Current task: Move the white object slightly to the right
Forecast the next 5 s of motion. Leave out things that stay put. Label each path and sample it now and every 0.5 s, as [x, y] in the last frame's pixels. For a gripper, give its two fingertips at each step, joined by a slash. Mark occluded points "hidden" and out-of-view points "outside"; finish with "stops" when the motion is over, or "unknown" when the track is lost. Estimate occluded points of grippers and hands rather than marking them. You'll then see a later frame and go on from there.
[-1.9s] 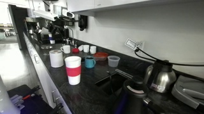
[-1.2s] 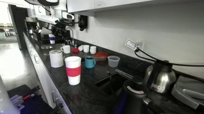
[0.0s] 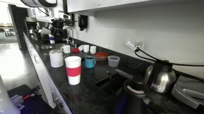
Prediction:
gripper: [64, 43]/[57, 41] [62, 45]/[54, 43] [62, 45]/[54, 43] [64, 46]/[58, 45] [66, 47]/[60, 45] [66, 50]/[60, 47] [64, 51]/[59, 49] [64, 52]/[58, 50] stops

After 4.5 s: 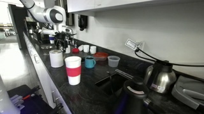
white lidded mug: [57, 59] [57, 59] [57, 59] [57, 59] [57, 59] [56, 59] [56, 59] [57, 58] [60, 57] [63, 55] [61, 54]
gripper: [64, 52]/[58, 51] [64, 52]/[58, 51] [64, 55]/[58, 53] [64, 56]/[58, 54] [65, 56]/[59, 55] [63, 57]/[61, 56] [63, 57]/[62, 56] [64, 56]/[63, 56] [68, 55]/[67, 54] [70, 54]/[70, 53] [69, 53]/[69, 52]

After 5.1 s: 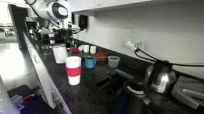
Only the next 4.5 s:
white lidded mug: [61, 54] [60, 53] [62, 54] [63, 56] [64, 59] [66, 61] [67, 61] [67, 61] [66, 62] [66, 62]
gripper: [69, 52]/[69, 52] [68, 51]/[68, 50] [68, 52]/[68, 51] [72, 54]/[73, 54] [69, 59]/[71, 59] [69, 61]/[72, 60] [69, 61]/[72, 61] [69, 61]/[72, 60] [68, 62]/[71, 61] [65, 61]/[72, 60]

